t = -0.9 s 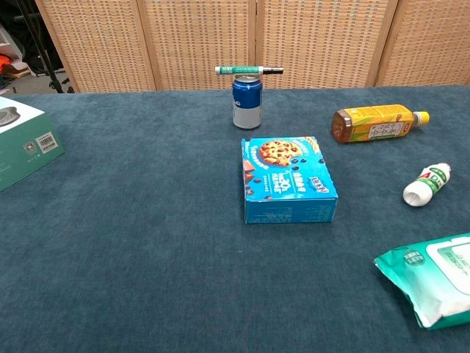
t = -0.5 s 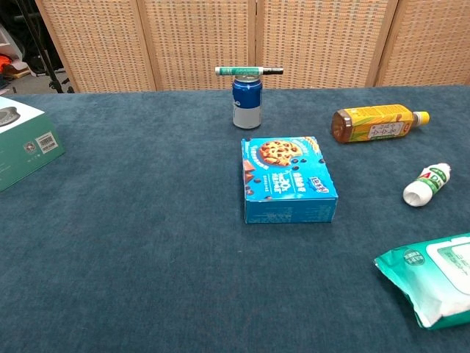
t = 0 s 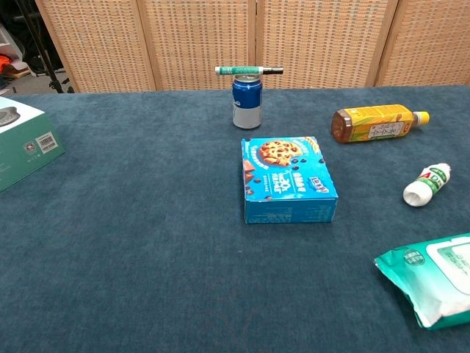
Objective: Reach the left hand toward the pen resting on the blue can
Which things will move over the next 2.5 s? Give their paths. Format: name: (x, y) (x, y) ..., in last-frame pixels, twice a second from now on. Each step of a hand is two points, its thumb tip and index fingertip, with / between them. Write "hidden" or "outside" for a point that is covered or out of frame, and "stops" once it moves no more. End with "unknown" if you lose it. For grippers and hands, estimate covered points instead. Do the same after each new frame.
five-fingered robot hand: outside (1, 56)/(31, 39) (161, 34)/(184, 21) (210, 58)/(225, 48) (218, 70)/(231, 59) (222, 76)/(235, 66)

